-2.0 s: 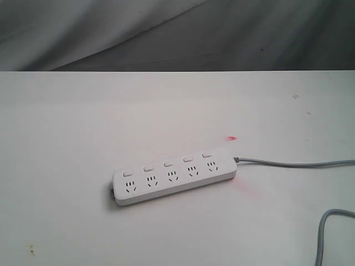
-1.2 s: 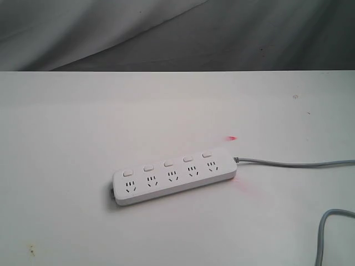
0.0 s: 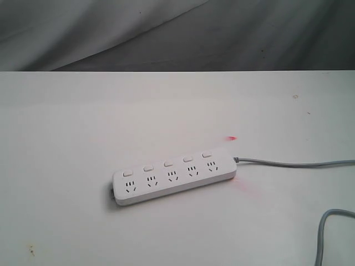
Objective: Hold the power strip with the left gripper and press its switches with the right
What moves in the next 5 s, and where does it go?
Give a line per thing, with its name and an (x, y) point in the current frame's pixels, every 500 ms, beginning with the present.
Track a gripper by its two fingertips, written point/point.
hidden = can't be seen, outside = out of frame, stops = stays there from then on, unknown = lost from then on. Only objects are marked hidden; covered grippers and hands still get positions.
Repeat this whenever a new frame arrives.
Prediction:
white power strip: (175, 177) (175, 177) (175, 177) (175, 177) (175, 177) (175, 177) (175, 177) (175, 177) (175, 176) (174, 172) (171, 164)
robot's left gripper: outside (60, 138)/(60, 138) (78, 161)/(80, 171) (96, 150)/(100, 201) (117, 159)/(121, 208) (126, 166)/(133, 209) (126, 173)/(133, 216) (116, 169)/(124, 209) (116, 168)/(123, 209) (118, 175)/(122, 206) (116, 154)/(118, 187)

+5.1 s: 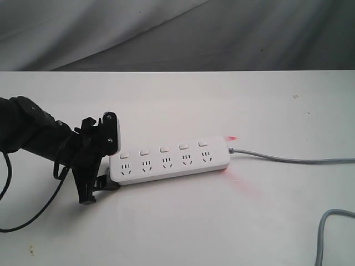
white power strip: (170, 161) (173, 174) (174, 178) stops
robot's left gripper: (116, 153)/(118, 186) (119, 171)/(117, 203) stops
robot's right gripper: outside outside outside outside outside outside outside (325, 173)/(325, 173) (245, 113)/(245, 113) (176, 139)/(176, 139) (144, 148)/(144, 148)

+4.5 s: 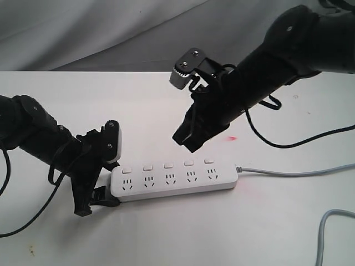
robot's right gripper: (176, 139)/(176, 139) (144, 148)/(144, 148) (123, 155)/(129, 146) (119, 158)/(125, 146) (120, 164)/(126, 152) (123, 164)/(129, 152) (120, 168)/(125, 155) (123, 169)/(127, 156) (125, 170)/(128, 157) (123, 172)/(126, 159) (121, 175)/(123, 162)

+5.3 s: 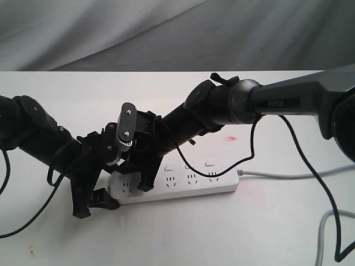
robot's right gripper: (122, 180)/(123, 166) (126, 183)/(127, 169) (128, 172)/(129, 158) (137, 168)/(138, 153) (142, 170)/(143, 156) (145, 169)/(146, 155) (145, 168)/(147, 154) (145, 168)/(146, 154) (146, 167)/(147, 153) (147, 167)/(147, 153) (143, 172)/(144, 158)

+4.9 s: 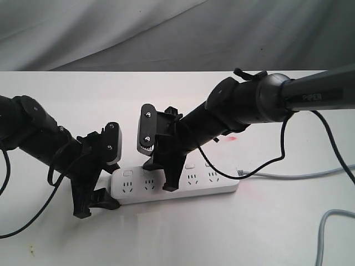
robot's right gripper: (145, 170)/(146, 156) (141, 176)/(143, 162) (145, 178)/(148, 165) (150, 160)/(152, 145) (162, 162)/(163, 148) (163, 166)/(164, 152) (167, 171)/(168, 157) (168, 172)/(170, 158) (171, 148)/(173, 134) (186, 153)/(189, 139) (186, 158)/(189, 144)

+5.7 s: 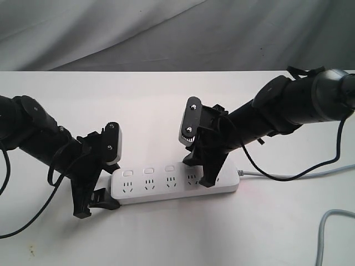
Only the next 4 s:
robot's right gripper: (185, 164)/(188, 150) (183, 166)/(187, 153) (184, 168)/(187, 155) (184, 169)/(187, 156) (188, 173)/(191, 160) (194, 145)/(199, 131) (205, 153)/(209, 140) (205, 162)/(209, 149) (206, 166)/(210, 153)

